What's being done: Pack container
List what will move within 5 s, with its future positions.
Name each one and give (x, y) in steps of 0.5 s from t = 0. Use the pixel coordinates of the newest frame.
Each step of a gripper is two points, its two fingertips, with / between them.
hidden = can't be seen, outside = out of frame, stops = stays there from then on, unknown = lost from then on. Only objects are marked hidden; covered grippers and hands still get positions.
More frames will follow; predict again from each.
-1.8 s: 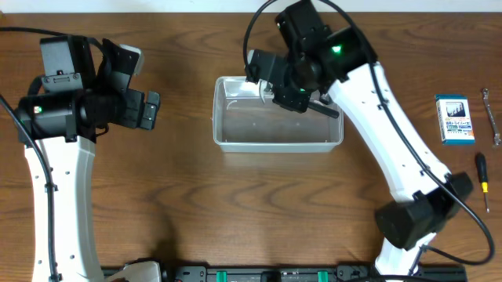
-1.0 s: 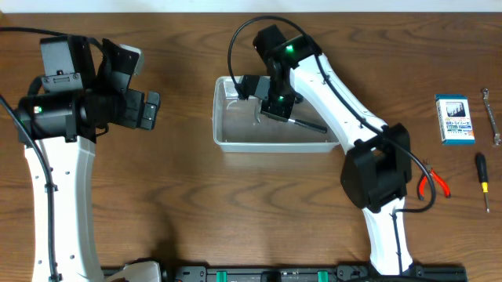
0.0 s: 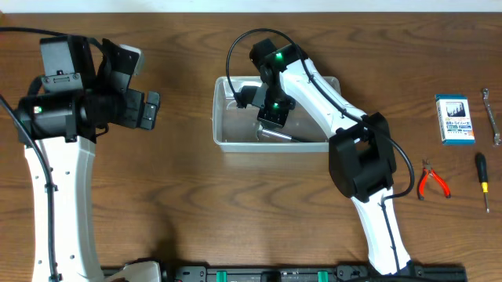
robot's right gripper: (268, 128)/(270, 123) (259, 122)/(272, 92) (280, 57)/(316, 30) (349, 89)/(400, 76) (408, 160)/(462, 171) (399, 151)/(441, 163) (404, 150)/(446, 159) (404, 156)/(446, 169) (395, 169)/(434, 180) (401, 164)/(440, 176) (395, 173)/(431, 183)

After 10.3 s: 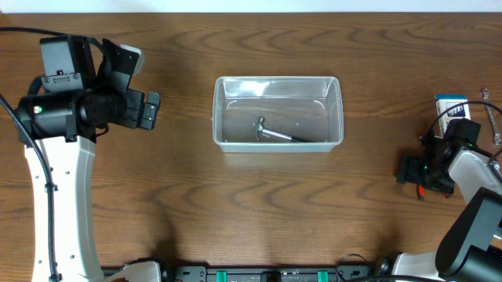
red-handled pliers: (433, 181) (433, 181) (433, 181) (431, 179) (428, 179) (435, 165) (423, 136) (367, 116) (310, 96) (299, 103) (295, 114)
robot's right gripper: (399, 176)/(430, 183) (398, 175)/(429, 183) (402, 175)/(426, 181) (408, 176)/(423, 180) (415, 178)/(417, 178) (417, 177)/(419, 178) (410, 104)/(412, 104) (305, 84)/(306, 83) (292, 95)/(293, 94) (293, 108)/(294, 107) (292, 121)/(293, 120)

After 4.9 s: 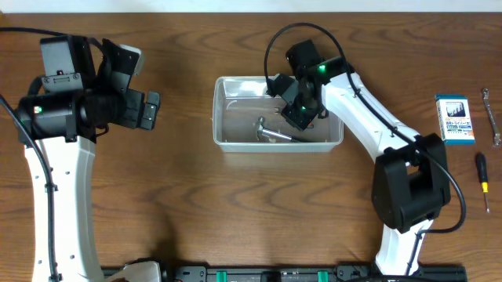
red-handled pliers: (296, 113) (294, 121) (293, 123) stops
robot's right gripper: (292, 120)/(293, 119) (292, 126)/(293, 125) (292, 129)/(292, 128) (290, 131)/(294, 126) (279, 123)/(298, 104) (282, 94)/(310, 68) (374, 79)/(425, 65) (451, 67)/outside (448, 66)/(496, 64) (466, 86)/outside (453, 105)/(491, 107)

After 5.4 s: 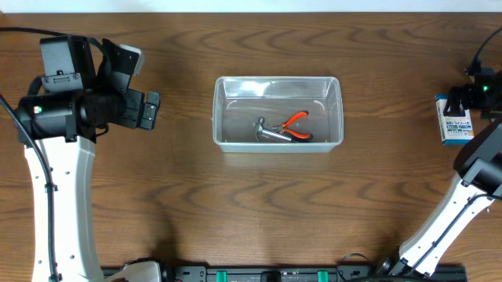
blue and white box: (455, 120) (455, 120) (455, 120) (455, 120) (455, 120) (455, 120) (455, 120) (455, 120) (453, 121) (437, 96) (413, 73)
robot's right gripper: (447, 114)/(484, 116) (446, 113)/(483, 116) (438, 112)/(474, 113) (441, 113)/(477, 114) (436, 121)/(472, 122) (438, 122)/(474, 124) (441, 122)/(472, 124) (443, 123)/(469, 124) (442, 123)/(466, 125) (418, 110)/(441, 108) (407, 70)/(433, 64)

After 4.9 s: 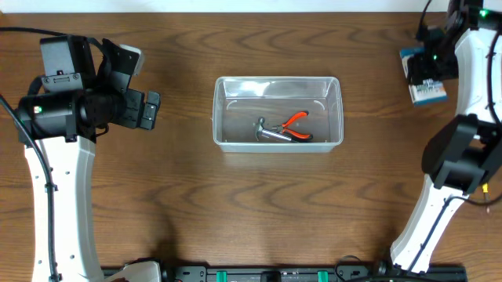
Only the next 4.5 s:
blue and white box: (424, 76) (369, 63) (310, 73) (276, 97) (268, 113) (271, 111) (275, 114) (277, 124) (278, 128) (278, 131)
robot's right gripper: (410, 79)/(436, 74) (363, 58)/(389, 42) (299, 89)/(312, 62) (276, 110)/(284, 87) (270, 125)/(276, 103) (273, 122)/(278, 101) (277, 122)/(283, 102) (279, 135)/(285, 116) (279, 144)/(286, 120) (270, 128)/(278, 99)

